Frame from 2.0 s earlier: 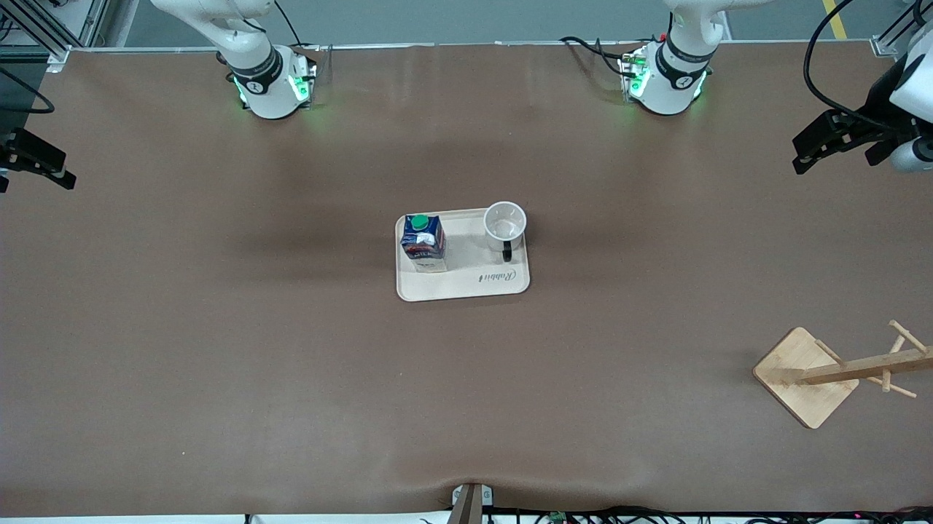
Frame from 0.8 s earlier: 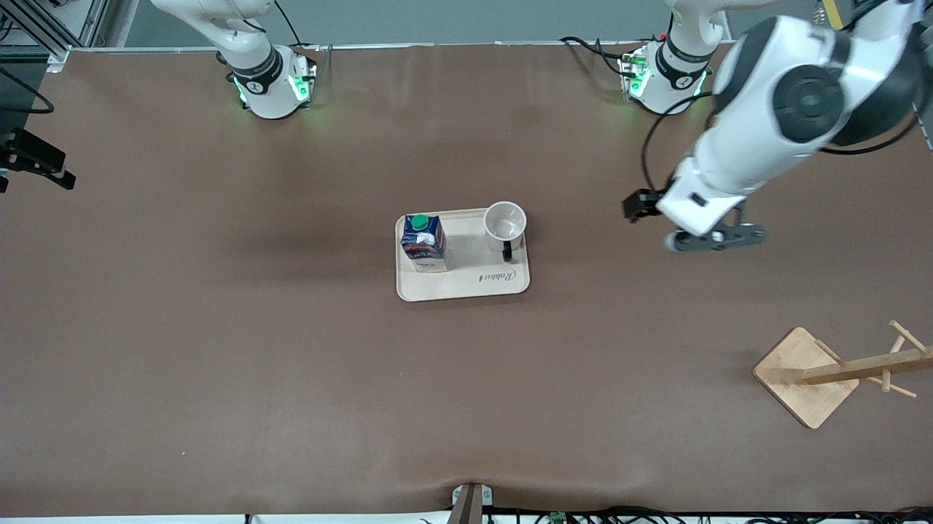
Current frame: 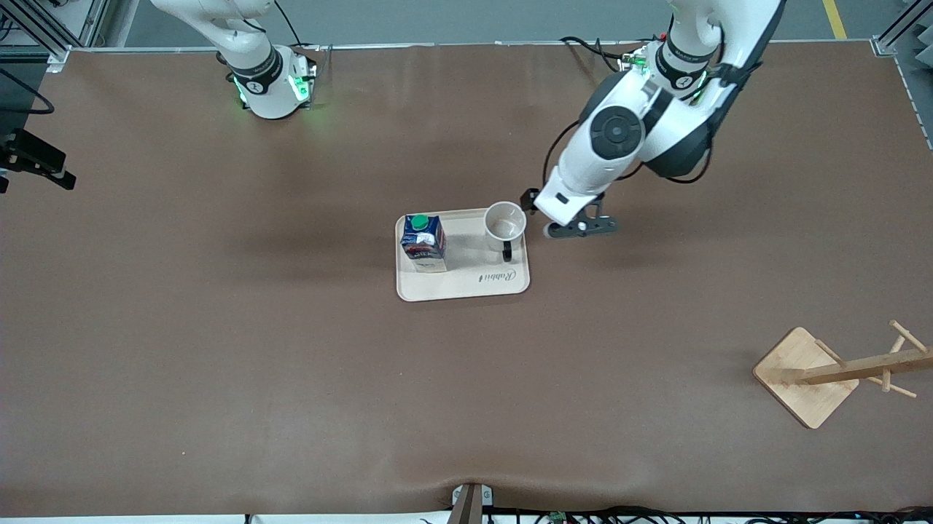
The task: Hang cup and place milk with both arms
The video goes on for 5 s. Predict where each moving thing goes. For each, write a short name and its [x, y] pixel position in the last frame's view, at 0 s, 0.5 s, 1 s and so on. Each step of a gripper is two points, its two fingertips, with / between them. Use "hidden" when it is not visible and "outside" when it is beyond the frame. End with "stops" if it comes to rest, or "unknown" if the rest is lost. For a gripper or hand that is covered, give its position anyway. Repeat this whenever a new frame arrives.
white smiley mug: [504, 227] [504, 227] [500, 229] [494, 249] [551, 285] [674, 325] [773, 330] [832, 318] [857, 308] [877, 300] [882, 298]
blue and white milk carton: [424, 242] [424, 242] [424, 242] [424, 242] [424, 242] [424, 242] [424, 242] [424, 242] [424, 240] [424, 234] [358, 238]
robot's left gripper: [530, 210]/[571, 205] [498, 209]/[532, 204] [505, 228]/[518, 225] [504, 246]/[505, 245] [565, 280]/[567, 279] [694, 322]/[695, 322] [792, 329]/[795, 329] [861, 323]/[863, 323] [873, 313]/[875, 313] [895, 304]/[897, 304] [909, 300]/[911, 300]
robot's right gripper: [8, 187]/[71, 184] [7, 187]/[70, 184] [16, 188]/[76, 186] [94, 194]/[145, 194] [210, 217]/[257, 219] [319, 216]/[362, 221] [377, 213]/[419, 222] [400, 228]/[440, 238] [404, 233]/[437, 241] [410, 229]/[436, 234] [346, 225]/[376, 232]

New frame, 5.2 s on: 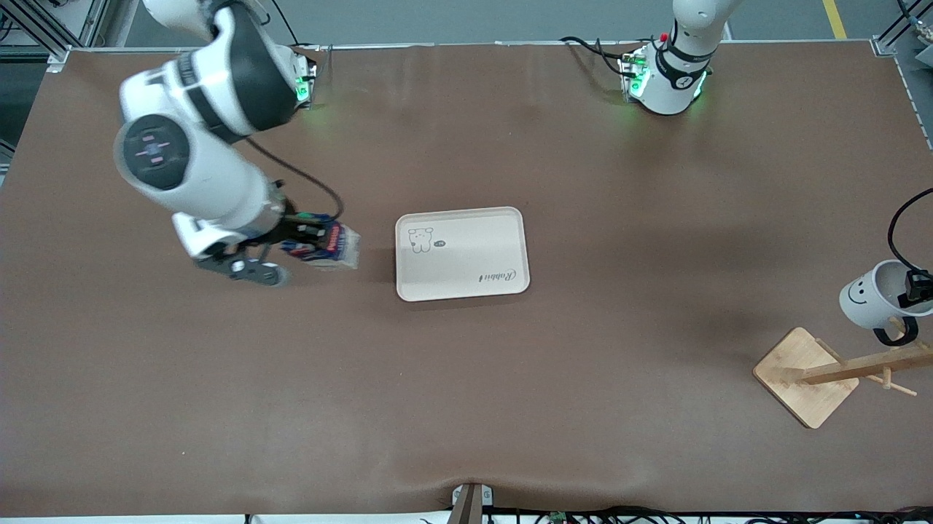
white smiley mug: [883, 298] [872, 322] [870, 338] [870, 349] [872, 339] stops
blue and white milk carton: [321, 242] [203, 250] [197, 246] stops
robot's left gripper: [903, 302]/[905, 302] [893, 307]/[904, 308] [871, 310]/[921, 313] [873, 295]/[932, 294] [860, 282]/[922, 281] [867, 276]/[932, 275] [874, 236]/outside [840, 198]/[910, 192] [806, 194]/[871, 184] [806, 184]/[871, 174] [811, 178]/[875, 169]
robot's right gripper: [289, 236]/[318, 243] [162, 249]/[190, 256] [144, 248]/[167, 254] [153, 236]/[175, 242] [150, 238]/[181, 247] [148, 236]/[183, 247] [144, 240]/[180, 251] [103, 265]/[144, 273] [79, 272]/[127, 276] [3, 233]/[60, 239] [0, 242]/[57, 248]

